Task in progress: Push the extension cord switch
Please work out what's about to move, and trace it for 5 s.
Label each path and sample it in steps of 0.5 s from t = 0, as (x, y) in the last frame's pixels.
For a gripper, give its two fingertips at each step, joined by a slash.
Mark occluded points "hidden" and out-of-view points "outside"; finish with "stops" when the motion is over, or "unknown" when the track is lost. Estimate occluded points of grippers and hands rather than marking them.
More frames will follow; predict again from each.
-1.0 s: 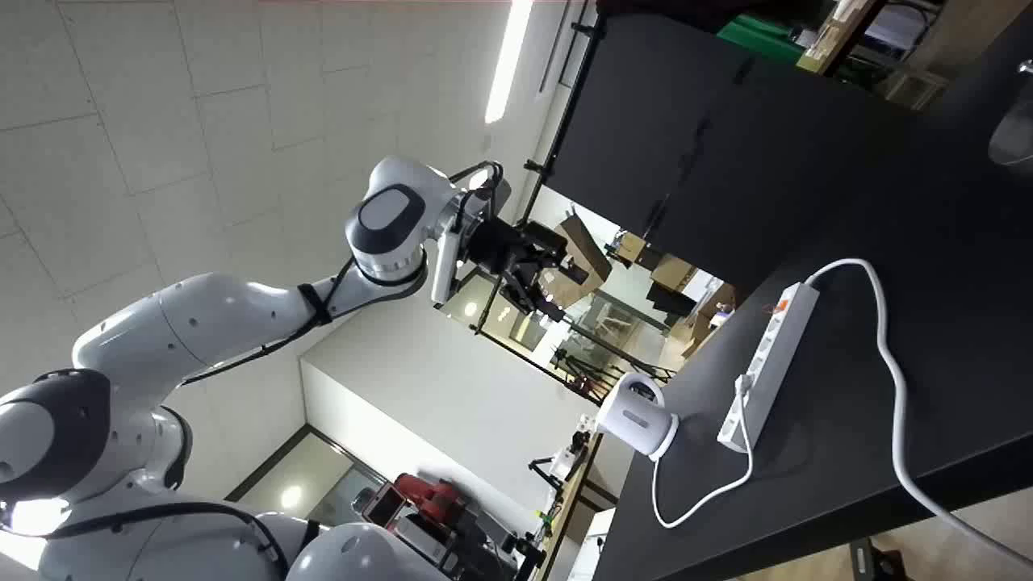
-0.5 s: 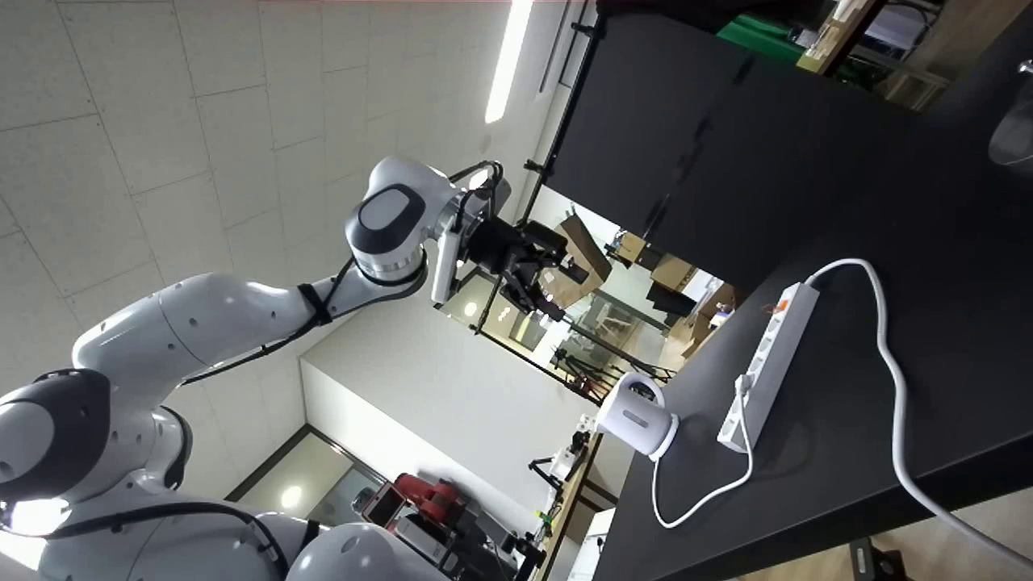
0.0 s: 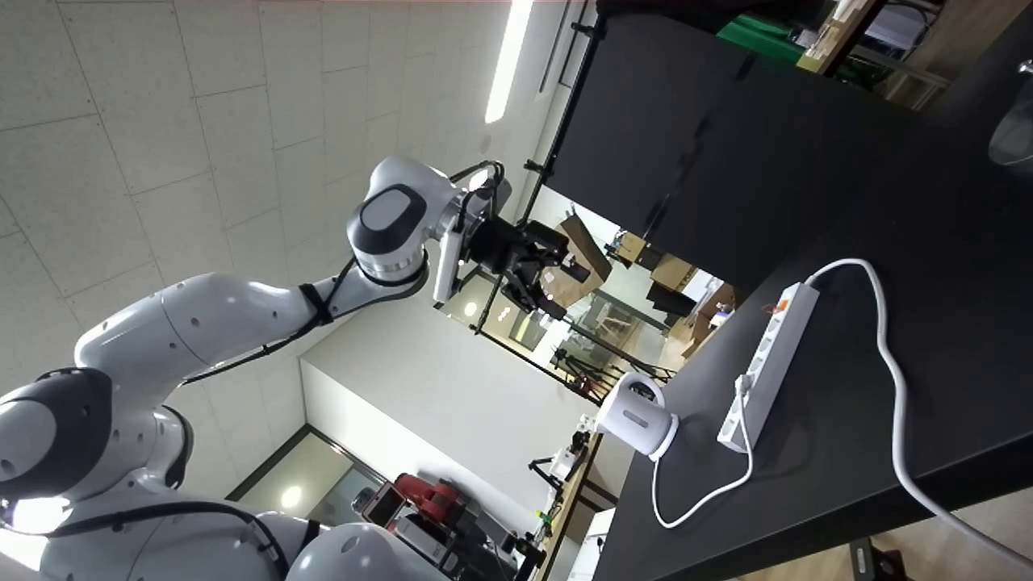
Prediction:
gripper: (586, 278)/(564, 314) (622, 243)/(600, 279) (662, 204)/(641, 240) (675, 192)/(654, 229) (676, 193)/(655, 230) (711, 224)/(694, 247) (738, 256)/(733, 262) (747, 274)/(747, 274) (759, 285)/(759, 285) (768, 292)/(768, 292) (771, 295)/(770, 295)

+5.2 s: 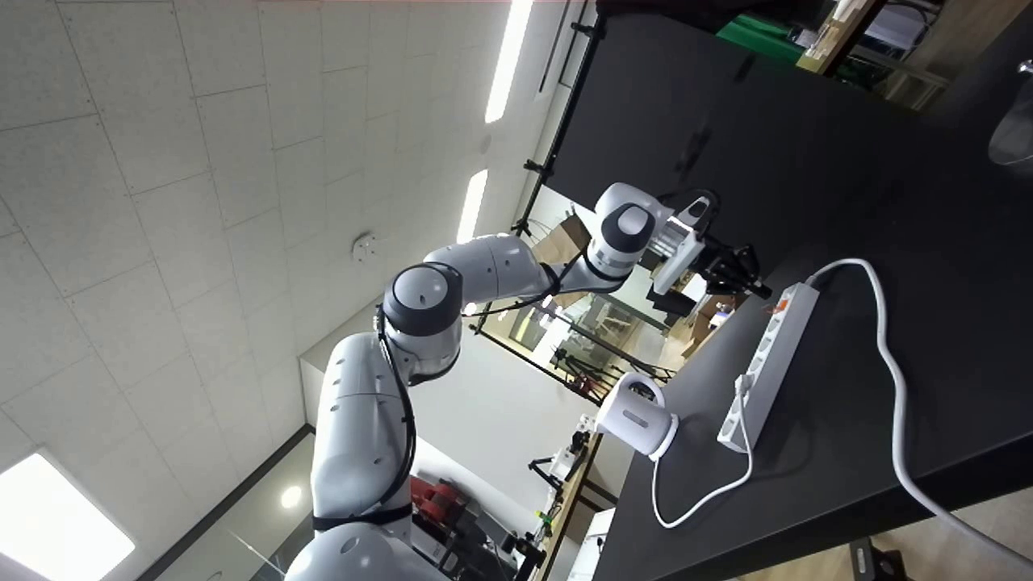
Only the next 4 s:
gripper: (771, 295)/(770, 295) (781, 299)/(781, 299) (785, 300)/(784, 300) (785, 300)/(785, 300) (785, 300)/(785, 301) (786, 301)/(785, 301) (783, 304)/(783, 304) (757, 298)/(757, 299) (740, 280)/(736, 293)

